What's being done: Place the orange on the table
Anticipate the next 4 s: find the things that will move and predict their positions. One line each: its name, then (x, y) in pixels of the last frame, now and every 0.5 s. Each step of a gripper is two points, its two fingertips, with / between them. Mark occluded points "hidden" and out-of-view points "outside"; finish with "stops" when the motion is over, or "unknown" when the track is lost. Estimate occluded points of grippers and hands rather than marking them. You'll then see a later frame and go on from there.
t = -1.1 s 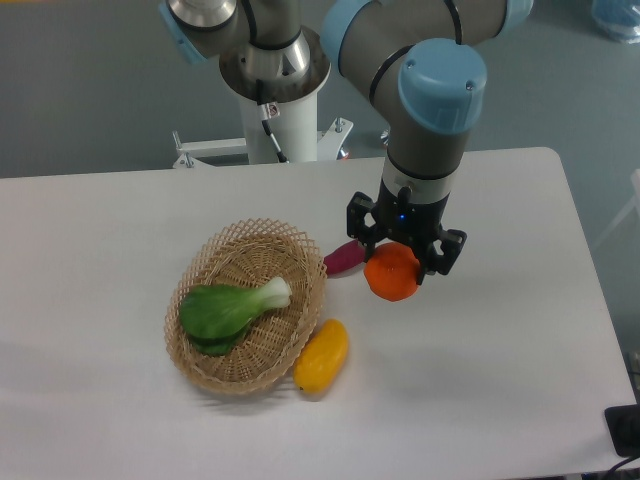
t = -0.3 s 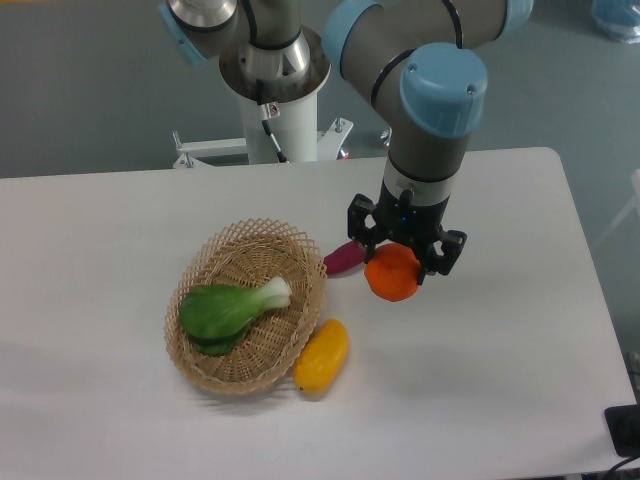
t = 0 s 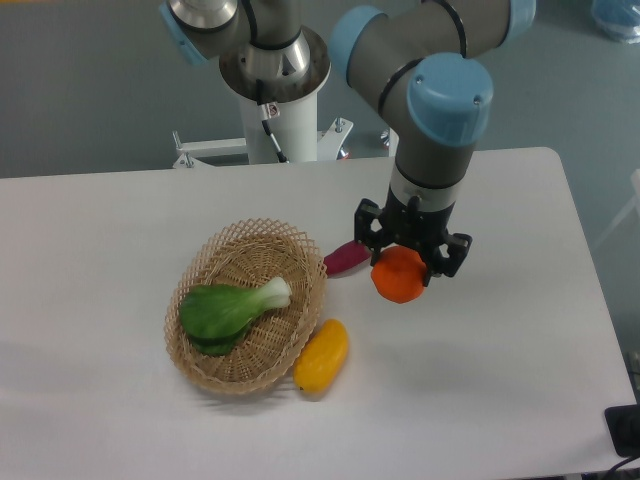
orange: (399, 274) (426, 284) (432, 288) (427, 292) (420, 297) stops
gripper: (417, 278)/(377, 263) (456, 281)/(416, 277) (456, 283)/(419, 285) (445, 285)/(410, 288) (436, 291)/(401, 294) (436, 293)/(399, 296) (448, 290)/(397, 294) (451, 285)/(399, 289) (454, 284)/(401, 287)

